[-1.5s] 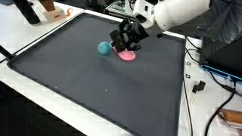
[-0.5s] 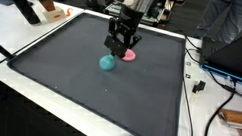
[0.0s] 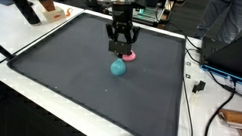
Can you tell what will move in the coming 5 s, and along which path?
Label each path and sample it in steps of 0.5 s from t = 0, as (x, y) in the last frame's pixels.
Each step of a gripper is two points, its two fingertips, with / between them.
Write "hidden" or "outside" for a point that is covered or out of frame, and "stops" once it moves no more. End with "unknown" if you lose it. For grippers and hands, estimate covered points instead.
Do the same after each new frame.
teal scoop with black block handle: (119, 57) (123, 54) (128, 51) (132, 48) (135, 47) (136, 47) (136, 47) (135, 44) (133, 36) (132, 28) (131, 18)
gripper: (117, 48)/(127, 51) (129, 50)/(141, 48) (122, 46)/(133, 44) (125, 44)/(136, 40) (128, 43)/(138, 39) (128, 44)/(138, 39) (128, 44)/(138, 40) (130, 43)/(140, 39) (132, 36)/(144, 34) (129, 23)/(141, 24) (128, 8)/(139, 12)

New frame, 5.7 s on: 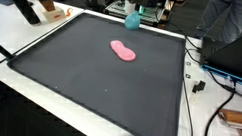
teal scoop with black block handle: (135, 9) (135, 10) (134, 14) (132, 20) (129, 25) (126, 30) (125, 32) (124, 34) (122, 36) (122, 39) (122, 40)
gripper: outside/(145, 2) outside/(145, 2) (132, 7)/(143, 8) (126, 13)/(137, 12) (120, 18)/(130, 15) (118, 25)/(128, 22) (118, 29)/(127, 25) (117, 31)/(126, 26) (115, 33)/(124, 29) (115, 36)/(124, 32) (115, 37)/(123, 33)

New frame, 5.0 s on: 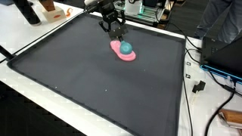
teal scoop with black block handle: (122, 40) (122, 40) (122, 41) (122, 41) (122, 41) (122, 40) (123, 37) (124, 32) (126, 26) (131, 19) (136, 12)
gripper: (115, 37)/(123, 33) (115, 38)/(123, 34) (114, 39)/(123, 34) (114, 39)/(123, 35) (114, 39)/(122, 34) (114, 37)/(123, 33) (115, 34)/(124, 30) (116, 28)/(126, 24) (118, 22)/(128, 18) (123, 14)/(134, 10) (129, 6)/(141, 2)

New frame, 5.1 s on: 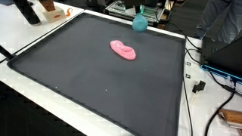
teal scoop with black block handle: (136, 11) (141, 8) (145, 4) (146, 4) (146, 4) (144, 5) (141, 9) (138, 13) (135, 18) (130, 24) (126, 26)
gripper: (130, 5)/(142, 1) outside outside outside outside outside outside outside/(148, 8) (137, 9)/(144, 20) (133, 15)/(139, 27) (131, 18)/(135, 30)

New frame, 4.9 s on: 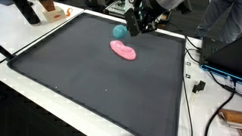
teal scoop with black block handle: (127, 26) (123, 28) (121, 30) (119, 30) (118, 29) (118, 25) (120, 19) (123, 11) (127, 8) (130, 10) (131, 13)
gripper: (132, 18)/(136, 30) (128, 21)/(131, 33) (126, 23)/(128, 35) (125, 23)/(127, 35) (123, 22)/(126, 34) (121, 17)/(126, 29) (122, 9)/(129, 20) outside/(132, 7) outside outside (124, 6)/(137, 5)

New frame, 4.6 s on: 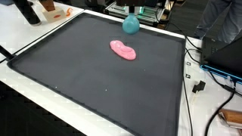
teal scoop with black block handle: (131, 11) (130, 14) (133, 14) (135, 17) (137, 25) (136, 32) (133, 38) (131, 42) (131, 45) stops
gripper: (124, 0)/(139, 1) (124, 6)/(137, 5) (127, 8)/(140, 5) (126, 13)/(138, 4) (128, 25)/(137, 15) (129, 29)/(137, 21) (125, 36)/(134, 29) (124, 39)/(132, 33) (125, 41)/(133, 35) stops

